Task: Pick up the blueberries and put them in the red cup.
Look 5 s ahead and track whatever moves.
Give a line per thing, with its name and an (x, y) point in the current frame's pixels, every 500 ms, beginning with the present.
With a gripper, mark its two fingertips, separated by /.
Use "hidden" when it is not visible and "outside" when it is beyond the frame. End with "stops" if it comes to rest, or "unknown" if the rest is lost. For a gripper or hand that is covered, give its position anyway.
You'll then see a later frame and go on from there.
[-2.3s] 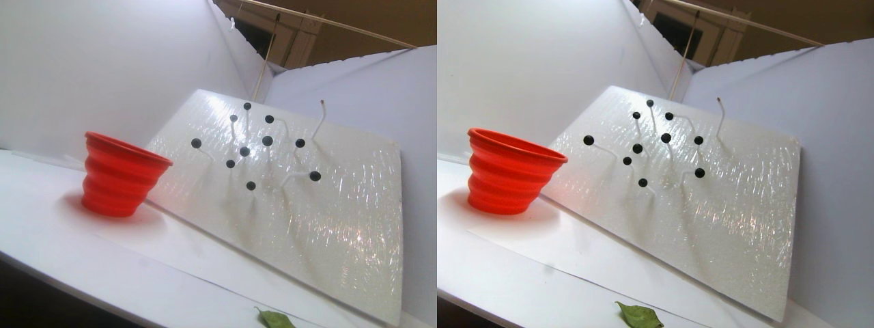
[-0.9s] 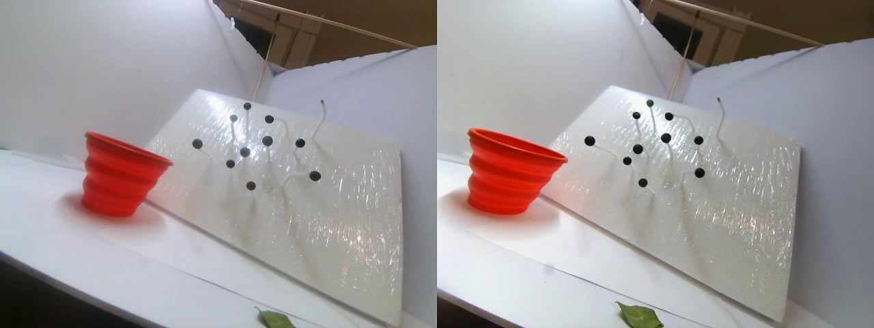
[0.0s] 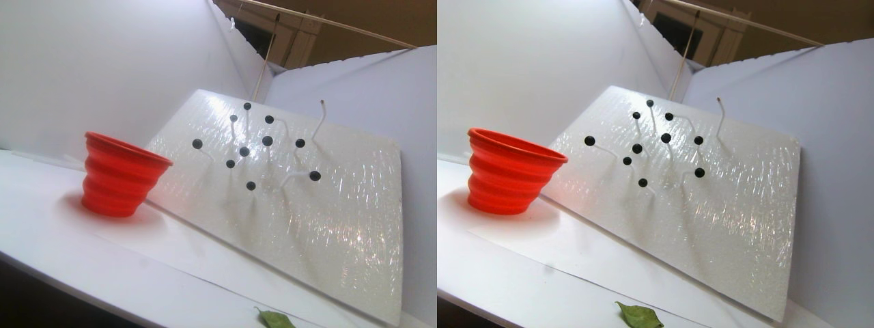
black gripper with pink fingertips: outside outside outside outside (202, 16)/(229, 15) (197, 40)/(224, 40) (195, 64)/(223, 64) (194, 86)/(223, 86) (190, 104)/(220, 103) (186, 122)/(216, 121) (183, 133)/(213, 132)

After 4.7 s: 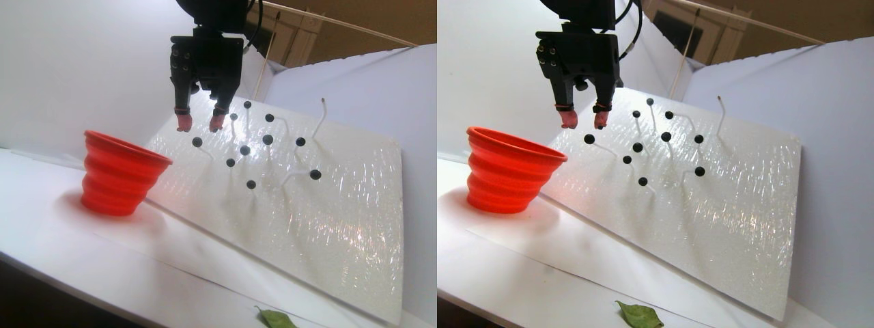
dark blueberry: (197, 142) (197, 142) (197, 142) (197, 142) (197, 142) (197, 142) (197, 142) (196, 140) (186, 133) (165, 124) (149, 123)
black gripper with pink fingertips: (184, 130)/(214, 128) (183, 135)/(212, 134) (181, 140)/(209, 139) (180, 143)/(208, 143) (184, 143)/(209, 142) (185, 146)/(209, 145) (188, 146)/(209, 145) (187, 145)/(207, 144) (175, 139)/(197, 137) (154, 130)/(176, 130) (137, 131)/(161, 133)

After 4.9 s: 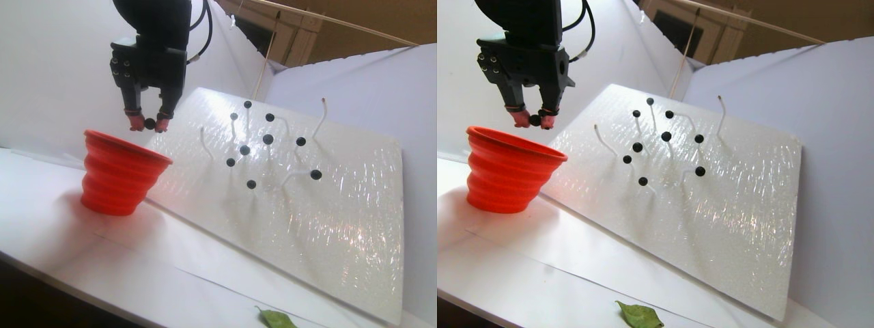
black gripper with pink fingertips: (138, 128)/(161, 130) (135, 141)/(158, 143) (132, 136)/(158, 139) (145, 123)/(173, 125) (161, 117)/(187, 118) (177, 109)/(203, 110) (193, 101)/(220, 101) (206, 99)/(234, 99) (216, 112)/(244, 110) (225, 122)/(250, 122) (228, 131)/(253, 130)

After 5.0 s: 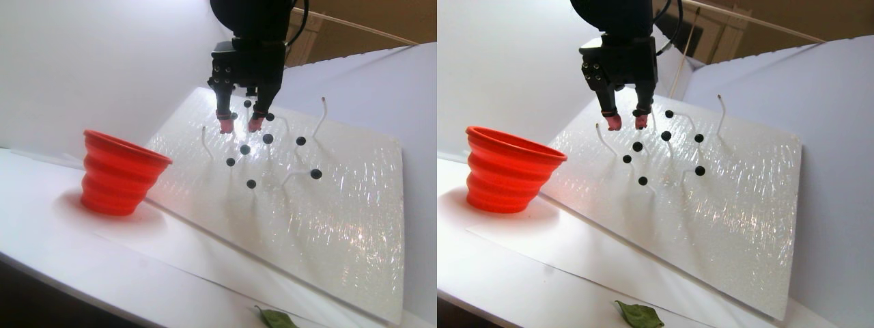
dark blueberry: (244, 150) (244, 150) (244, 150) (244, 150) (244, 150) (244, 150) (244, 150) (247, 149) (246, 149) (242, 154) (226, 144)
black gripper with pink fingertips: (228, 131)/(253, 130) (234, 137)/(259, 135) (234, 143)/(259, 141) (234, 147)/(259, 145) (233, 148)/(259, 147) (232, 147)/(258, 145) (233, 151)/(258, 149) (236, 153)/(258, 150) (235, 153)/(257, 150) (231, 157)/(253, 154) (215, 148)/(239, 145)

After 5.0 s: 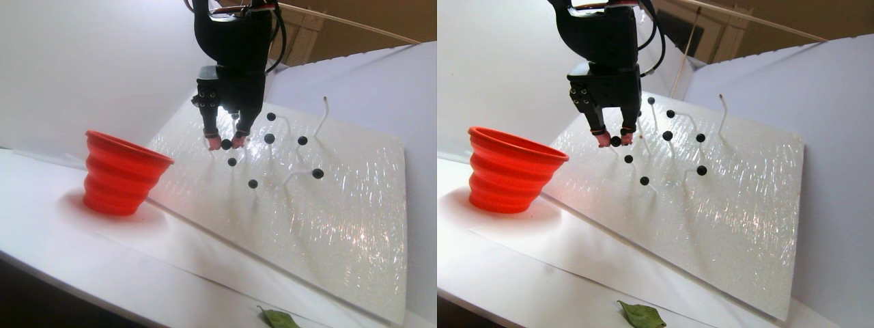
dark blueberry: (225, 143) (205, 137) (178, 130) (157, 127) (145, 119) hidden hidden hidden hidden hidden hidden
black gripper with pink fingertips: (214, 148)/(238, 145) (194, 141)/(217, 140) (167, 132)/(191, 133) (145, 130)/(169, 131) (134, 120)/(157, 124) (129, 121)/(155, 125) (146, 127)/(172, 130) (159, 123)/(185, 125) (173, 120)/(199, 121) (187, 117)/(213, 118) (199, 131)/(226, 130)

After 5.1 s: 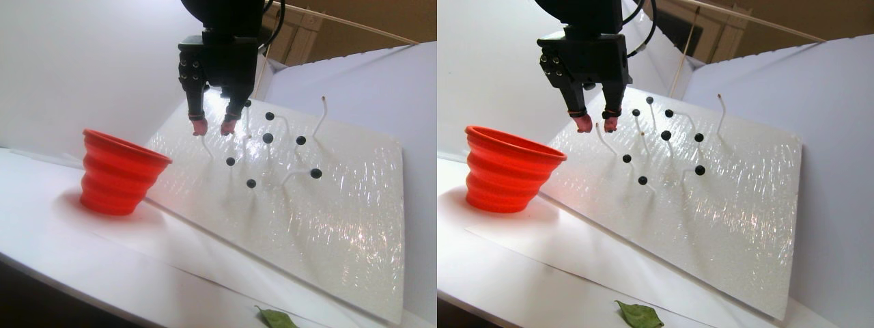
black gripper with pink fingertips: (201, 134)/(228, 133) (208, 138)/(232, 137) (209, 145)/(234, 143) (217, 149)/(239, 148) (217, 155)/(239, 154) (218, 159)/(240, 156) (218, 160)/(241, 157) (220, 163)/(242, 160) (223, 163)/(244, 160) stops

